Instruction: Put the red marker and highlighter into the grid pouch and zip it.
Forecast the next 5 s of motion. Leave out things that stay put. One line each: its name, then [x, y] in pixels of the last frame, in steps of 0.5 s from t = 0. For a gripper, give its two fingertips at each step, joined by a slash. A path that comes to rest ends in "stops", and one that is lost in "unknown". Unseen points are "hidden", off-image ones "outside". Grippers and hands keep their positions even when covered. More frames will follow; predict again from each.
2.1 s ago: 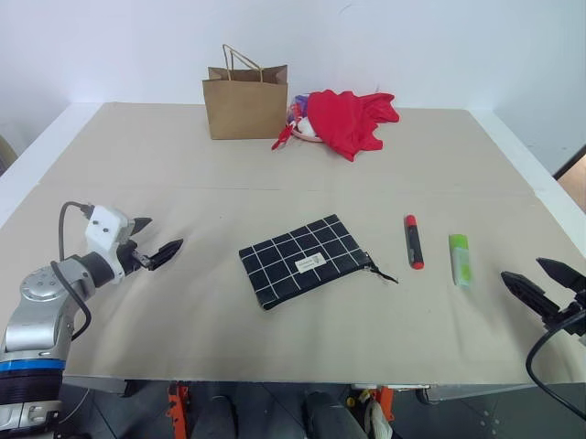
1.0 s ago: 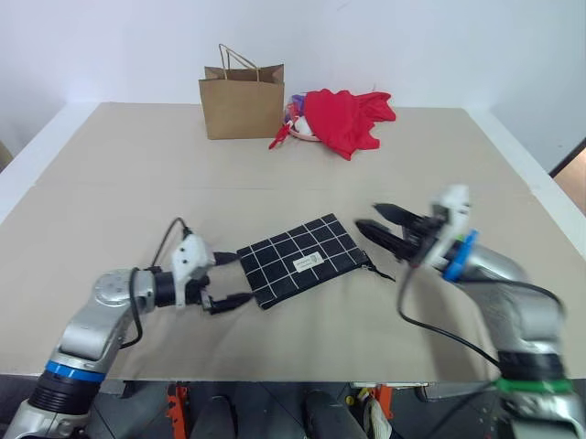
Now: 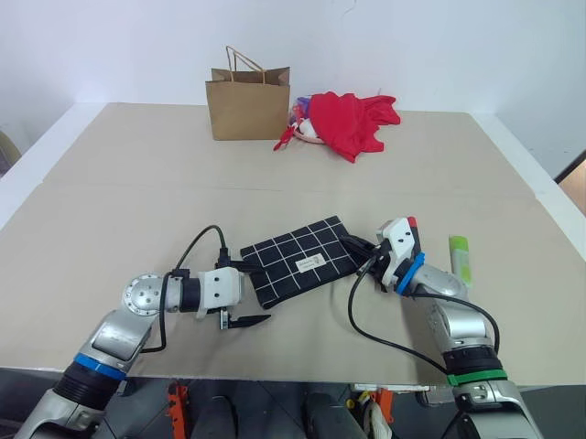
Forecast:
black grid pouch: [304, 261] [304, 258] [301, 252] [299, 241] [315, 249] [317, 251] [319, 252] [320, 250] [322, 251] stops
green highlighter: [461, 262] [461, 262] [459, 261] [473, 265] [468, 262] [468, 262] [468, 262] [468, 262] hidden hidden [468, 262]
left gripper: [266, 270]/[271, 316] [277, 255]/[277, 301] [277, 275]/[277, 286] [273, 264]/[270, 271] [278, 261]/[275, 268] [278, 261]/[276, 269] [279, 261]/[277, 268] [280, 258]/[277, 265] [283, 261]/[280, 267] [286, 265]/[283, 272] [285, 266]/[281, 273]
right gripper: [342, 236]/[339, 239] [342, 236]/[340, 239] [339, 236]/[336, 239] [374, 209]/[349, 239] [378, 255]/[360, 287] [376, 264]/[368, 278] [401, 255]/[387, 268] [403, 249]/[384, 271] [387, 243]/[371, 269] [377, 235]/[364, 264] [373, 250]/[366, 274]

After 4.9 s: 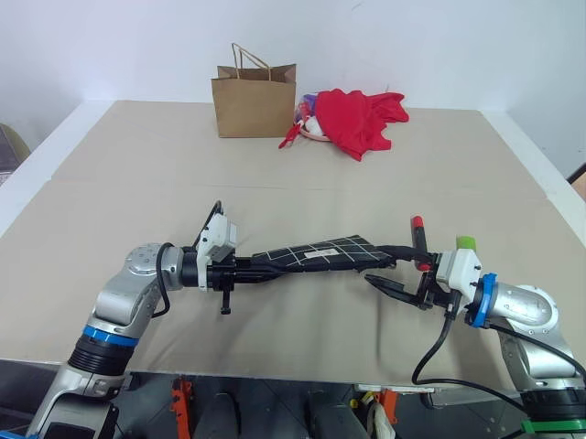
black grid pouch: [322, 255] [321, 255] [323, 254] [329, 254] [335, 251] [340, 248] [338, 255] [340, 255] [342, 258] [337, 258] [331, 255]
left gripper: [285, 266]/[281, 273] [285, 266]/[281, 273] [287, 267]/[283, 273] [291, 266]/[288, 273] [297, 265]/[294, 271] [301, 262]/[298, 270] [300, 262]/[298, 270] [302, 262]/[299, 270] [304, 263]/[300, 271] [297, 261]/[294, 268] [290, 256]/[287, 263]
right gripper: [374, 248]/[364, 276] [370, 260]/[370, 265] [350, 252]/[353, 259] [322, 261]/[324, 266] [298, 260]/[299, 266] [285, 260]/[286, 266] [296, 262]/[297, 267] [282, 256]/[282, 262] [358, 222]/[341, 261] [405, 225]/[385, 242] [422, 241]/[405, 246]

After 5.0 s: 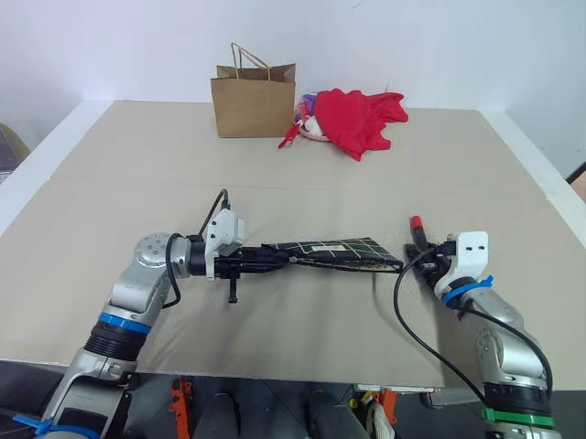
red and black marker: [420, 242] [409, 225] [374, 284] [383, 277] [367, 271] [357, 265] [354, 263] [355, 266] [355, 268] hidden hidden
green highlighter: hidden hidden hidden hidden [482, 268] [484, 272] [480, 267] [479, 268] [404, 259] [375, 274] [367, 269]
left gripper: [290, 256]/[287, 263] [287, 257]/[283, 264] [288, 258]/[285, 265] [292, 259]/[288, 266] [302, 264]/[299, 271] [301, 265]/[298, 272] [299, 265]/[296, 272] [299, 265]/[296, 272] [299, 266]/[296, 272] stops
right gripper: [422, 241]/[405, 246] [409, 226]/[401, 231] [389, 282]/[384, 298] [396, 273]/[390, 290] [365, 262]/[360, 283] [426, 244]/[414, 266] [480, 264]/[454, 268] [485, 271]/[466, 272] [418, 256]/[407, 272] [388, 267]/[381, 288] [376, 263]/[370, 281]

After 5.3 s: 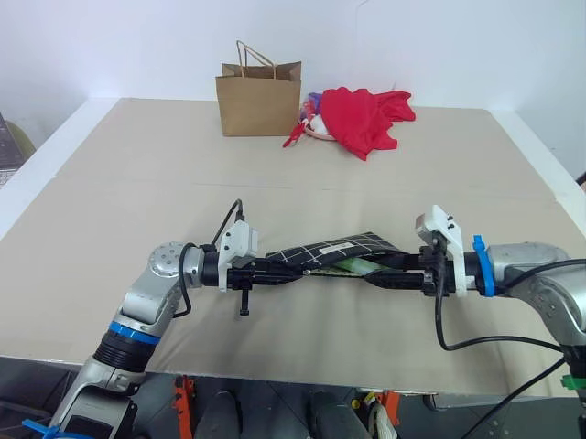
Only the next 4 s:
black grid pouch: [338, 255] [335, 256] [336, 257] [336, 256] [335, 256] [336, 256] [335, 256] [327, 258] [319, 257]
left gripper: [304, 268]/[301, 275] [301, 267]/[298, 274] [301, 266]/[298, 273] [301, 266]/[298, 273] [301, 266]/[298, 273] [301, 267]/[298, 273] [299, 267]/[296, 274] [289, 268]/[285, 274] [277, 265]/[274, 272]
right gripper: [369, 261]/[363, 277] [349, 245]/[343, 285] [306, 240]/[302, 285] [286, 253]/[285, 280] [286, 259]/[286, 271] [288, 259]/[289, 267] [303, 260]/[304, 266] [371, 266]/[371, 271] [423, 269]/[422, 273]

